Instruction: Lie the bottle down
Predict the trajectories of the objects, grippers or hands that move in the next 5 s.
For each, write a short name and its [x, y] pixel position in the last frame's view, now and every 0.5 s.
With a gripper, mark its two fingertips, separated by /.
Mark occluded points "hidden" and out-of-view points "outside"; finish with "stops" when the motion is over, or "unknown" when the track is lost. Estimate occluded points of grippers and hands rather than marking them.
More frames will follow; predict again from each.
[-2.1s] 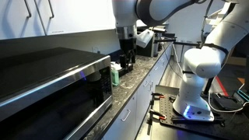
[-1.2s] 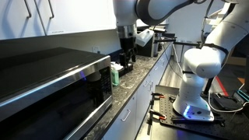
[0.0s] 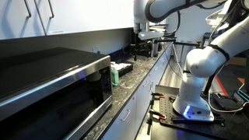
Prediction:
gripper: [146, 57]/[135, 60] [147, 58]/[136, 60] [144, 57]/[132, 58] [140, 57]/[128, 57] [134, 54]/[124, 54] [125, 58]/[115, 60] [122, 63]/[113, 67] [120, 66]/[112, 70] [118, 66]/[110, 69] [116, 67]/[113, 69] [111, 68]/[108, 68]

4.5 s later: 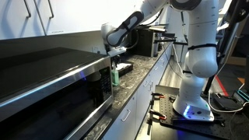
green soap pump bottle: [115, 77] [114, 76] [113, 75] [113, 75] [114, 75] [115, 75] [116, 75] [116, 75] [116, 75] [119, 77] [121, 79]
gripper: [116, 67]/[112, 69] [111, 68]/[108, 68] [113, 69]/[109, 69] [119, 70]/[115, 69] [121, 71]/[118, 69] [121, 71]/[118, 69] [123, 71]/[120, 69] [123, 71]/[121, 69] [122, 73]/[119, 71] [124, 75]/[122, 72] [128, 78]/[126, 76]

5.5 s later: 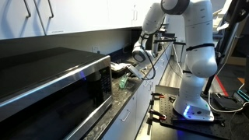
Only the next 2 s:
green soap pump bottle: [124, 82] [127, 83] [130, 84] stops
gripper: [128, 77]/[126, 75] [132, 79]/[127, 76] [137, 77]/[128, 74] [139, 79]/[129, 76] [146, 80]/[137, 78]

